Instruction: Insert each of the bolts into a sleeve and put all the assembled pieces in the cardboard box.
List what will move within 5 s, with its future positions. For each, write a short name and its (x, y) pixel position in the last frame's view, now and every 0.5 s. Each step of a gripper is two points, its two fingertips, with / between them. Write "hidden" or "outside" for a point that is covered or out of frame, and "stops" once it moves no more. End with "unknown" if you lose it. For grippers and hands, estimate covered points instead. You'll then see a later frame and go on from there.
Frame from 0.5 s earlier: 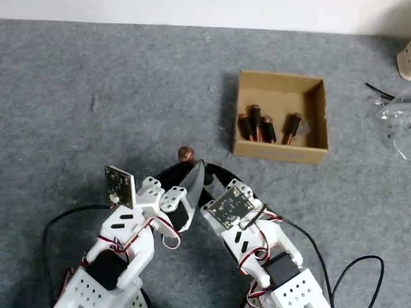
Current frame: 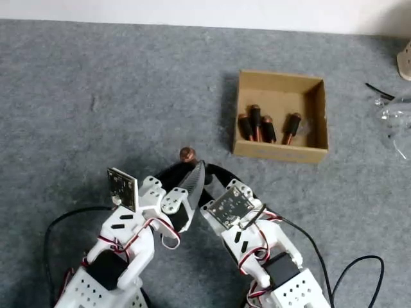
copper bolt: (193, 162) (193, 163) (194, 164) (197, 167) (204, 174) (205, 175) (218, 170) (239, 162) hidden hidden hidden
black sleeve: (205, 177) (205, 177) (205, 177) (205, 177) (205, 177) (205, 177) (219, 172) (239, 164) hidden hidden hidden
left gripper: (193, 164)/(202, 161) (190, 164)/(203, 162) (188, 164)/(203, 163) (171, 157)/(191, 154) (132, 141)/(162, 130) (124, 141)/(143, 135) (123, 146)/(133, 147) (120, 146)/(130, 146) stops
right gripper: (195, 175)/(207, 164) (195, 175)/(207, 165) (195, 175)/(207, 165) (194, 175)/(207, 165) (194, 175)/(207, 164) (194, 175)/(207, 164) (208, 169)/(221, 159) (239, 154)/(254, 147) (265, 135)/(280, 133) (276, 127)/(291, 128) (274, 127)/(295, 128)

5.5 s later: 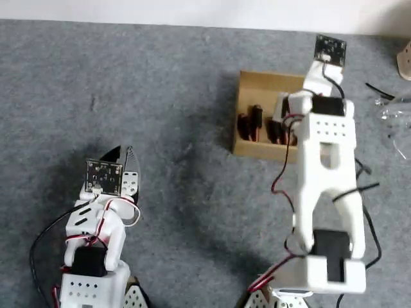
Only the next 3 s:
left gripper: (119, 146)/(130, 146) (118, 146)/(126, 147) (117, 147)/(122, 148) (116, 148)/(119, 148) (116, 178)/(119, 179) (116, 203)/(119, 203) (116, 203)/(119, 203)
right gripper: (287, 125)/(306, 127) (282, 135)/(296, 136) (276, 144)/(285, 144) (271, 153)/(275, 153) (278, 186)/(282, 186) (284, 212)/(288, 212) (284, 213)/(288, 213)

